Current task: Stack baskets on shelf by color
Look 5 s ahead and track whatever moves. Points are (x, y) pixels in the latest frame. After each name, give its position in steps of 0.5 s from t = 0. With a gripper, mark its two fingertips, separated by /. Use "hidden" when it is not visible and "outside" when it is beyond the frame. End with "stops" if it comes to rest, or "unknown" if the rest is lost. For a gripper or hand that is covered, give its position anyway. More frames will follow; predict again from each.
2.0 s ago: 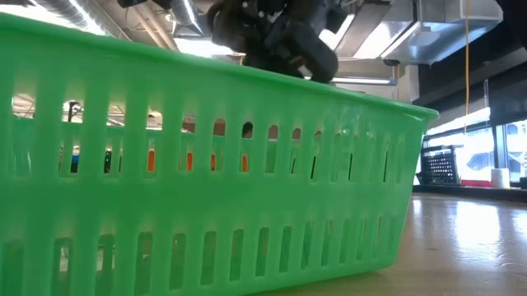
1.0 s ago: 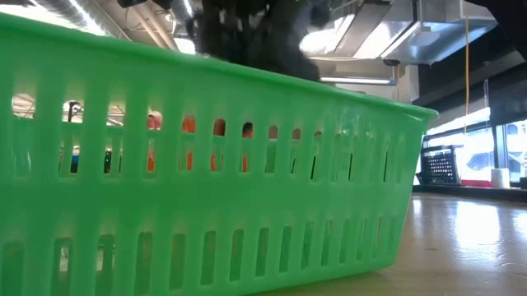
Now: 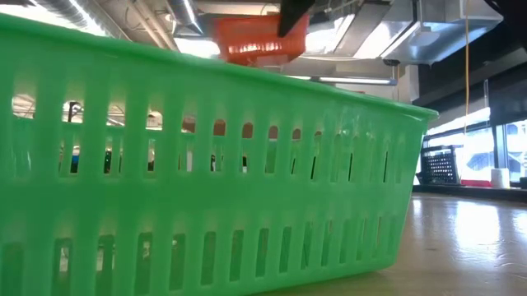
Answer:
orange plastic basket: (261, 38) (313, 24) (349, 34) (347, 58) (344, 71) (343, 76) (341, 82) (339, 88) (338, 90) (338, 94) (338, 101)
robot's left gripper: outside outside (199, 4)/(199, 3) (200, 16)/(199, 17) stops
robot's right gripper: (281, 36)/(281, 36) (319, 16)/(319, 16) (332, 27)/(332, 27) (321, 57)/(321, 57) (321, 72)/(321, 72) (318, 79)/(318, 79) (315, 79)/(321, 80) (296, 67)/(302, 69) (307, 76)/(307, 76) (315, 80)/(315, 80) (309, 84)/(309, 84)

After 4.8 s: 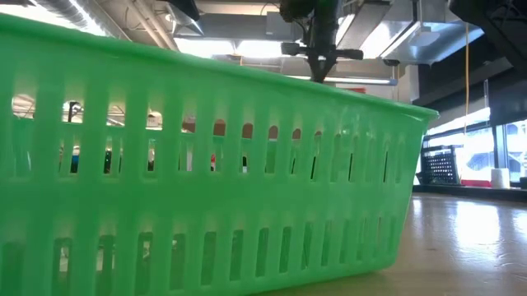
black plastic basket: (339, 179) (339, 179) (339, 179) (339, 179) (339, 179) (339, 179) (339, 179) (299, 121) (259, 62) (232, 32) (224, 49)
robot's left gripper: (201, 17)/(200, 17) (194, 26)/(193, 26) (186, 35)/(186, 35) (187, 35)/(187, 35) (187, 35)/(187, 35) (181, 31)/(180, 28) (181, 31)/(179, 29) (180, 32)/(179, 30) (178, 36)/(176, 35) (166, 20)/(163, 19) (163, 15)/(161, 14)
robot's right gripper: (316, 90)/(316, 90) (297, 57)/(297, 57) (307, 26)/(307, 26) (335, 58)/(335, 58) (350, 98)/(353, 99) (357, 134)/(368, 134) (351, 164)/(363, 165) (342, 176)/(343, 176) (280, 76)/(281, 76) (254, 44)/(254, 44) (246, 62)/(246, 62)

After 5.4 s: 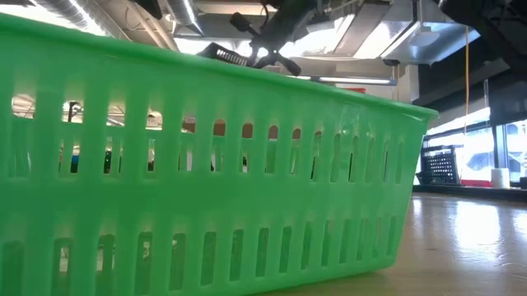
black plastic basket: (222, 65) (223, 64) (222, 66) (221, 64) (221, 63) (218, 84) hidden hidden hidden hidden hidden
robot's left gripper: (163, 16)/(161, 14) (163, 16)/(161, 14) (162, 19)/(160, 19) (162, 20)/(160, 19) (162, 20)/(160, 19) (162, 20)/(160, 19) (162, 20)/(160, 19) (163, 10)/(162, 7) (159, 1)/outside outside outside
robot's right gripper: (244, 77)/(244, 77) (241, 76)/(243, 77) (240, 74)/(242, 76) (237, 69)/(241, 73) (238, 70)/(240, 72) (238, 69)/(244, 74) (231, 40)/(236, 46) (260, 30)/(257, 35) (281, 3)/(273, 10) (263, 5)/(252, 18) (244, 94)/(232, 103)

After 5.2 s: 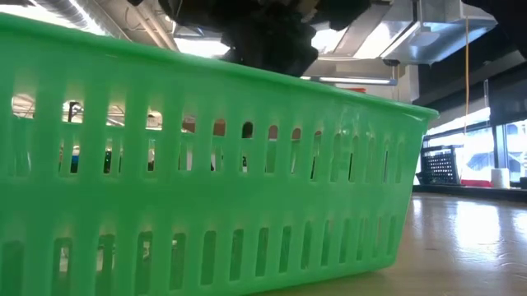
green plastic basket: (198, 169) (198, 169) (185, 155) (212, 58) hidden (270, 0) (271, 44) (271, 75) (270, 85) (271, 96) (272, 101)
robot's right gripper: (250, 118)/(239, 128) (246, 122)/(234, 133) (223, 179)/(217, 185) (246, 116)/(246, 116) outside (288, 14)/(288, 14) (287, 56)/(287, 56) (292, 92)/(292, 92) (289, 97)/(292, 98) (290, 95)/(293, 96) (292, 88)/(296, 89)

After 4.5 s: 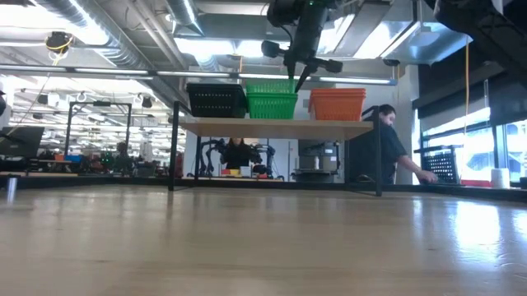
robot's left gripper: outside outside (163, 1)/(163, 0) outside outside outside outside (124, 9)/(124, 9) (147, 54)/(147, 54) (151, 64)/(151, 64) (150, 63)/(150, 63)
robot's right gripper: (290, 95)/(293, 96) (292, 88)/(296, 89) (295, 32)/(297, 33) outside outside outside outside (443, 4)/(443, 4) (415, 29)/(415, 29) (412, 46)/(412, 46) (413, 46)/(413, 46)

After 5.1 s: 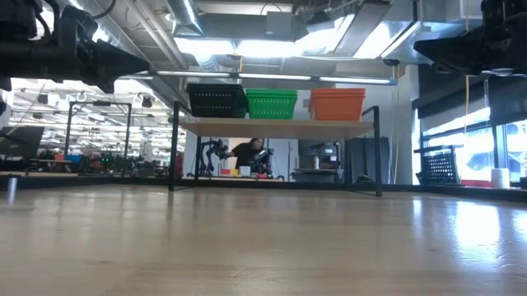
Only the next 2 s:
robot's right gripper: (414, 46)/(414, 46) (412, 56)/(412, 56) (411, 67)/(411, 67) stops

